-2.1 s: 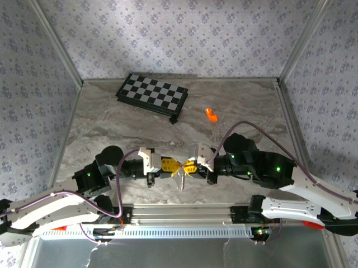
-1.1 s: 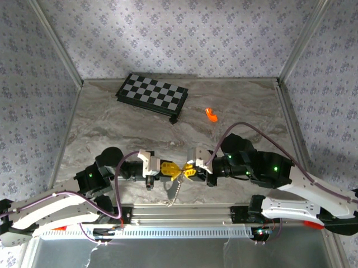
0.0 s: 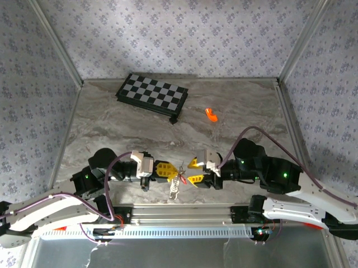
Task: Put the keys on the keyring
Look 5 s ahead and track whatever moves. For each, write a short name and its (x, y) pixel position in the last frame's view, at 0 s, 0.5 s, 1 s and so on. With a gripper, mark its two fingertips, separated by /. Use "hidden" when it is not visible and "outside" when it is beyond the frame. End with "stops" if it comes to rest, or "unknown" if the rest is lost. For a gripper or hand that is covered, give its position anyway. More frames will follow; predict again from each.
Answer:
metal keyring plate with rings: (175, 183) (179, 179) (180, 180) (178, 181) (179, 180) (182, 181) (183, 180) (184, 179) (187, 168) (190, 157) (191, 150)
key with red tag: (183, 178) (183, 178) (184, 177) (183, 176) (185, 174) (186, 171) (187, 169) (187, 166) (191, 158) (194, 149) (195, 137)
robot's left gripper: (178, 171)/(178, 171) (177, 171)/(177, 171) (178, 170)/(178, 170) (178, 170)/(178, 170) (177, 170)/(177, 170) (178, 169)/(178, 169) (182, 166)/(182, 166) (181, 167)/(181, 167) (180, 164)/(181, 167) (166, 153)/(173, 167) (162, 149)/(173, 169)
robot's right gripper: (188, 178)/(189, 168) (189, 182)/(189, 174) (185, 182)/(185, 174) (182, 181)/(182, 174) (182, 177)/(182, 176) (187, 170)/(187, 170) (189, 165)/(189, 165) (189, 167)/(189, 167) (189, 161)/(189, 161) (197, 145)/(197, 144) (201, 136)/(202, 136)

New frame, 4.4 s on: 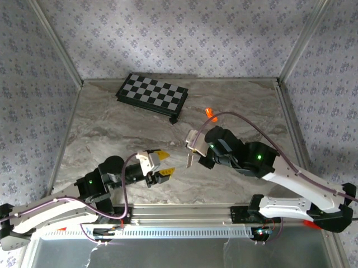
metal keyring plate with rings: (190, 159) (191, 151) (191, 143) (185, 133) (174, 133) (175, 138) (175, 142) (177, 144) (180, 146) (181, 151) (181, 155)
key with red tag: (194, 151) (194, 140) (195, 128) (188, 121) (177, 118) (178, 123) (180, 129) (186, 137) (192, 146) hidden hidden
key with red tag: hidden hidden (196, 138) (188, 128) (178, 129) (180, 135) (182, 140) (187, 145) (191, 152) (193, 157) (192, 158)
robot's left gripper: (169, 155)/(174, 167) (163, 151)/(172, 168) (158, 146)/(173, 165) (156, 149)/(172, 166) (156, 148)/(172, 165) (156, 148)/(171, 165) (154, 147)/(170, 164) (154, 147)/(170, 164) (155, 148)/(171, 164) (158, 148)/(174, 164) (159, 148)/(175, 164)
robot's right gripper: (195, 147)/(195, 147) (201, 138)/(202, 138) (199, 132)/(199, 132) (190, 125)/(190, 125) (180, 122)/(180, 122) (176, 125)/(176, 125) (183, 134)/(183, 134) (191, 144)/(191, 144) (194, 150)/(194, 150) (196, 160)/(197, 160) (198, 166)/(198, 166)

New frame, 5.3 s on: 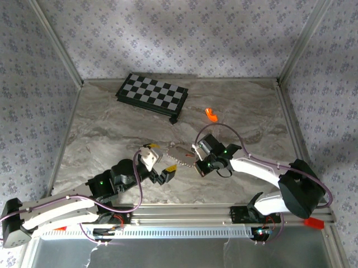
robot's left gripper: (159, 148)/(175, 164) (159, 148)/(175, 164) (159, 148)/(175, 164) (159, 148)/(175, 164) (154, 144)/(172, 158) (129, 139)/(151, 146) (106, 140)/(128, 141) (89, 149)/(111, 144) (91, 145)/(111, 140) (95, 134)/(114, 130) (97, 131)/(116, 128)
robot's right gripper: (198, 168)/(198, 168) (198, 172)/(198, 172) (199, 175)/(200, 175) (199, 176)/(202, 175) (199, 167)/(210, 161) (216, 146)/(236, 142) (240, 139)/(262, 143) (242, 144)/(263, 146) (237, 136)/(257, 136) (244, 126)/(263, 129) (244, 126)/(264, 129)

